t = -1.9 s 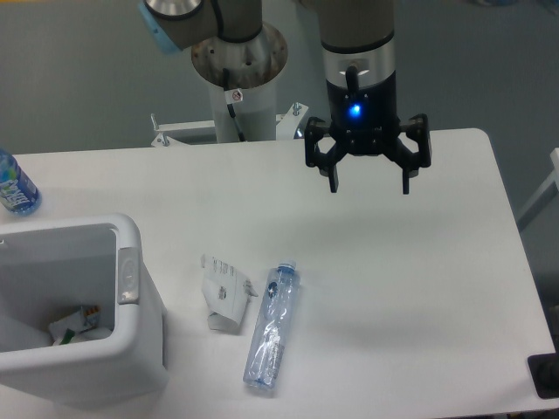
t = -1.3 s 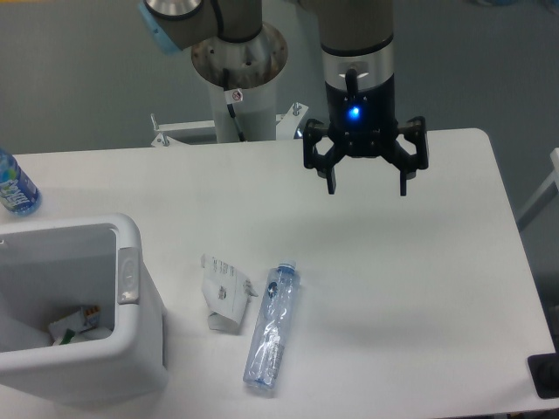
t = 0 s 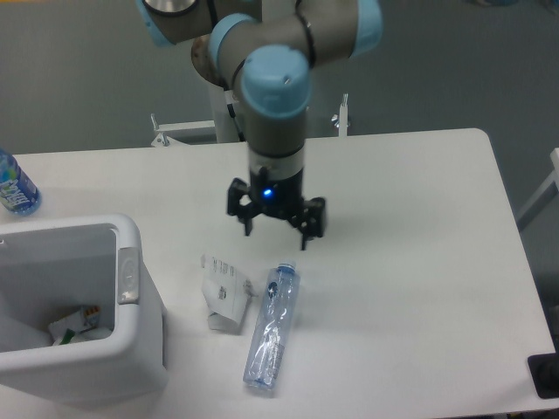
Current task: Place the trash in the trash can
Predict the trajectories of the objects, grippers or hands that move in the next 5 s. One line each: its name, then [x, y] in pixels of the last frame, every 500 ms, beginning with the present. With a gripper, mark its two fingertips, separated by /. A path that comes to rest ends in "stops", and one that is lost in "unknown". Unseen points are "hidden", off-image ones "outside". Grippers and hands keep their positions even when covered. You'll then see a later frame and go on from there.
crumpled white wrapper: [225, 294] [225, 294] [225, 294] [225, 294] [225, 294] [230, 301] [224, 303] [214, 300] [160, 289] [107, 278] [59, 282]
gripper: [303, 245]/[252, 232] [254, 256]/[210, 238] [238, 284]/[192, 273] [235, 288]/[190, 276] [236, 292]/[191, 280] [237, 290]/[210, 283] [224, 286]/[221, 285] [225, 277]/[222, 276] [261, 246]/[258, 246] [193, 236]/[189, 235] [54, 223]/[50, 221]

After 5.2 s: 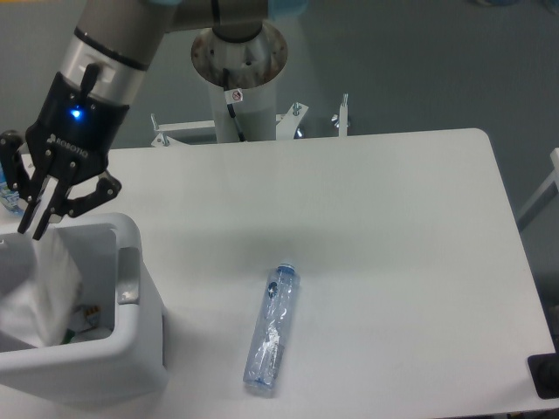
crumpled white wrapper: [42, 293] [85, 321] stops
gripper: [37, 232]/[22, 226] [96, 247]/[18, 217] [268, 289]/[195, 280] [330, 320]/[263, 315] [340, 354]/[283, 347] [310, 369]/[258, 361] [297, 371]/[246, 363] [289, 369]/[240, 360] [289, 370]/[241, 360] [288, 370]/[247, 363] [284, 369]/[250, 363]

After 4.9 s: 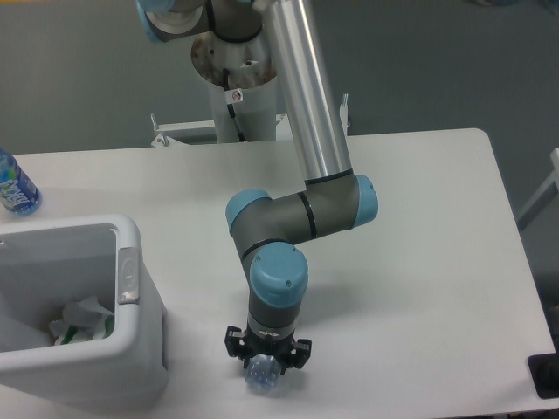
empty clear plastic bottle: [272, 327] [272, 326] [272, 325] [298, 344] [329, 358] [308, 339] [236, 309] [152, 301] [52, 319] [44, 318] [58, 336]
gripper: [285, 370]/[249, 363] [282, 369]/[252, 364] [282, 369]/[253, 364] [296, 387]/[262, 381] [357, 395]/[314, 396] [385, 366]/[336, 378] [311, 329]/[255, 340] [155, 324]/[94, 325] [45, 361]/outside [12, 366]/outside [60, 350]/outside

